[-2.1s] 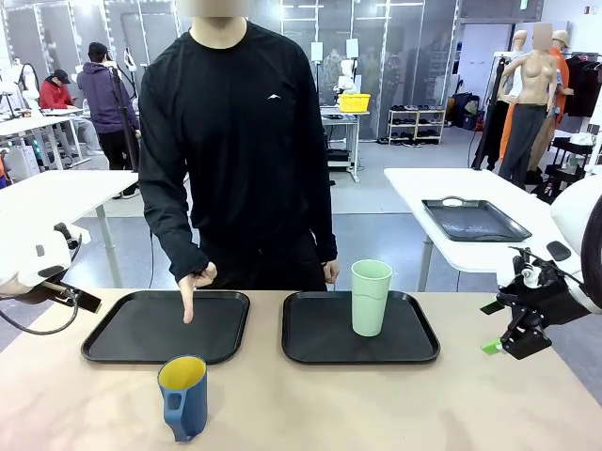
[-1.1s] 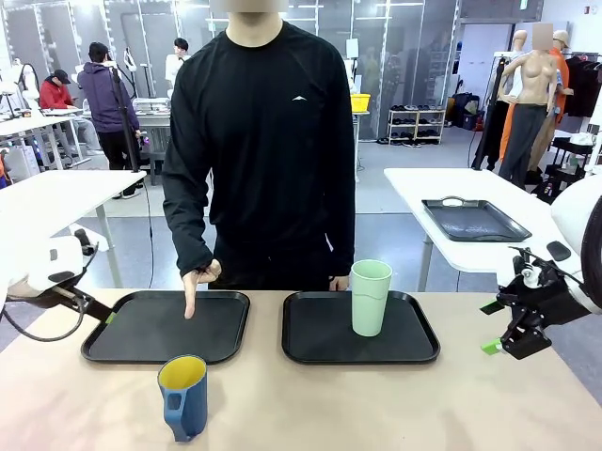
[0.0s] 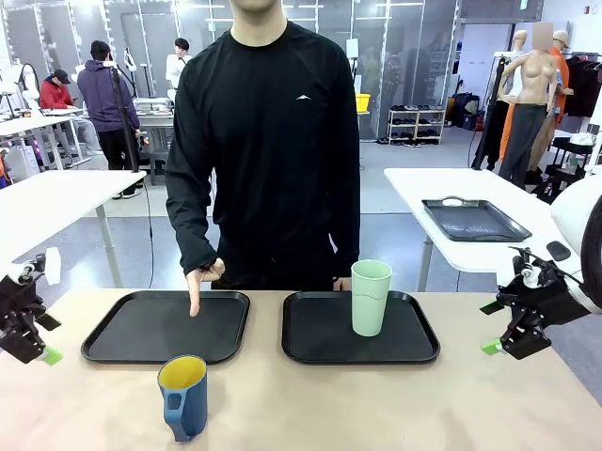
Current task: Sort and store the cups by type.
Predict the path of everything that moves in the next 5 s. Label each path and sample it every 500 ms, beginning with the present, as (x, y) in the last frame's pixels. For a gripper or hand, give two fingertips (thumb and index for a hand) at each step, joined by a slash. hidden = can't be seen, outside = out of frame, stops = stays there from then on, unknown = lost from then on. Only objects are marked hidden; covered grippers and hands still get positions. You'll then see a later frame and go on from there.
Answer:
hand on the left: (218, 272)/(194, 315) (220, 273)/(195, 316) (221, 274)/(196, 318) (224, 276)/(198, 319) (224, 276)/(199, 319) (223, 275)/(198, 318) (224, 275)/(198, 318) (225, 275)/(199, 318) (226, 276)/(202, 318) (228, 276)/(205, 318) (229, 276)/(208, 319)
robot's left gripper: (56, 360)/(57, 327) (59, 358)/(59, 325) (19, 388)/(32, 351) (32, 389)/(46, 349) (59, 399)/(70, 359) (63, 399)/(79, 361) (64, 398)/(80, 361) (80, 408)/(97, 367) (117, 396)/(135, 354) (143, 413)/(163, 371) (151, 412)/(169, 370)

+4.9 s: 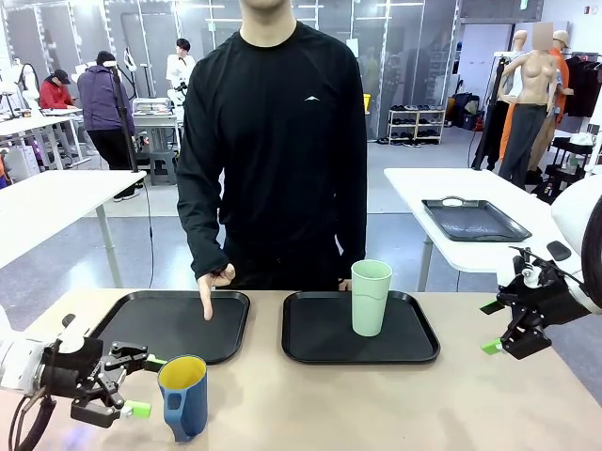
blue mug with yellow interior: (183, 397) (183, 397) (183, 397) (183, 397) (184, 396) (186, 387) (178, 365) (158, 327) (150, 313) (157, 309) (167, 300)
robot's left gripper: (151, 411)/(168, 370) (151, 413)/(169, 372) (158, 413)/(175, 374) (175, 415)/(191, 376) (190, 415)/(203, 382) (203, 396)/(209, 382) (186, 377)/(196, 348) (162, 328)/(169, 302) (161, 325)/(169, 300) (167, 315)/(174, 292) (177, 308)/(182, 288)

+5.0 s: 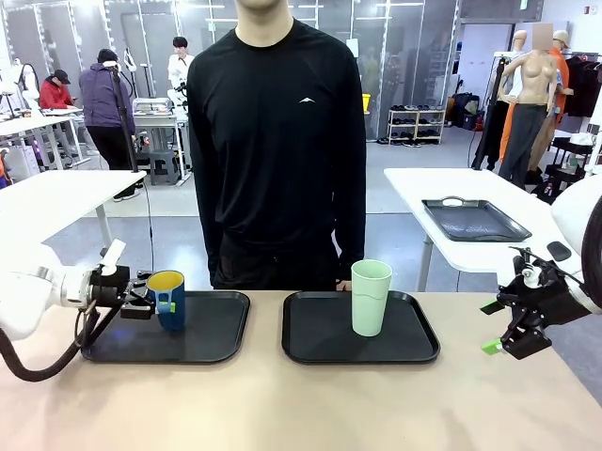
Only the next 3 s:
robot's left gripper: (177, 308)/(182, 288) (176, 311)/(181, 292) (171, 318)/(179, 295) (162, 319)/(170, 296) (136, 315)/(142, 293) (119, 314)/(125, 292) (121, 315)/(127, 293)

